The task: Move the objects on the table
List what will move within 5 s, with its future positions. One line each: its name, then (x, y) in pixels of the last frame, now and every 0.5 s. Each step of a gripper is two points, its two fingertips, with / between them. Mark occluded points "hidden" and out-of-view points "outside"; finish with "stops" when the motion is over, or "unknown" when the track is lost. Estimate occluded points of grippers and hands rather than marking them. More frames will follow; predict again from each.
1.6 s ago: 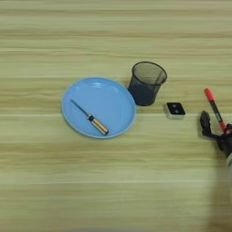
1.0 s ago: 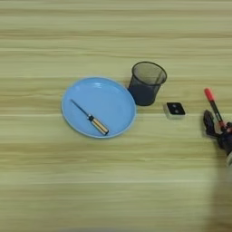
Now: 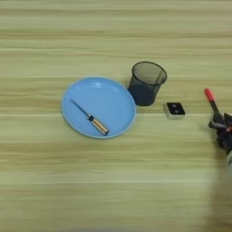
red and black marker: (216, 110) (211, 107) (205, 104) (200, 101) (189, 93) (181, 73) (134, 66) (116, 84) (107, 95) (106, 101) (106, 104)
robot gripper: (215, 112)/(220, 111) (210, 109)/(214, 107) (204, 105)/(208, 104) (198, 102)/(203, 101) (188, 94)/(192, 93) (180, 75)/(185, 74) (133, 70)/(138, 69) (115, 87)/(119, 84) (106, 97)/(110, 95) (103, 101)/(110, 96) (102, 95)/(116, 88)

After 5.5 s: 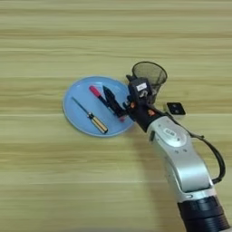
black mesh pen holder: (147, 83) (147, 83) (147, 83) (147, 83) (147, 83) (148, 83) (148, 82) (149, 82) (151, 82) (159, 79) (170, 75)
robot gripper: (103, 86)/(127, 75) (116, 79)/(146, 70) (129, 72)/(165, 65) (138, 75)/(175, 70) (135, 89)/(170, 80) (135, 91)/(170, 85) (132, 89)/(166, 80) (132, 86)/(163, 79) (133, 84)/(161, 78) (140, 80)/(168, 76) (150, 75)/(179, 72)

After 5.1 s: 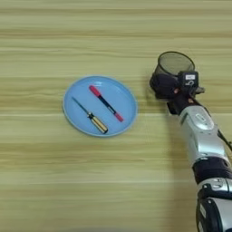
black mesh pen holder: (173, 74) (196, 80) (208, 92) (219, 96) stops
robot gripper: (153, 74)/(181, 71) (175, 80)/(205, 78) (186, 93)/(216, 89) (197, 96)/(226, 93) (195, 99)/(229, 95) (195, 102)/(230, 97) (192, 109)/(228, 106) (179, 113)/(215, 112) (164, 117)/(200, 116) (160, 115)/(194, 113) (156, 111)/(189, 108)

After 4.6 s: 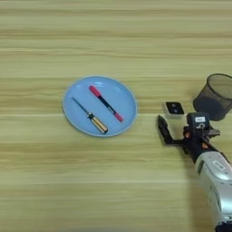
small black and silver camera: (174, 110) (174, 110) (174, 110) (174, 110) (170, 104) (163, 93) (157, 82) (142, 77) (126, 84) (118, 91) (117, 97)
robot gripper: (159, 115)/(192, 113) (155, 109)/(188, 106) (158, 108)/(186, 106) (162, 107)/(184, 105) (160, 100)/(179, 98) (153, 90)/(173, 87) (146, 79)/(166, 75) (131, 76)/(150, 71) (116, 83)/(134, 77) (109, 91)/(126, 84) (103, 95)/(124, 85)

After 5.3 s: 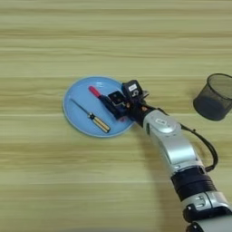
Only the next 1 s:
robot gripper: (99, 96)/(123, 84) (97, 95)/(123, 80) (83, 105)/(110, 89)

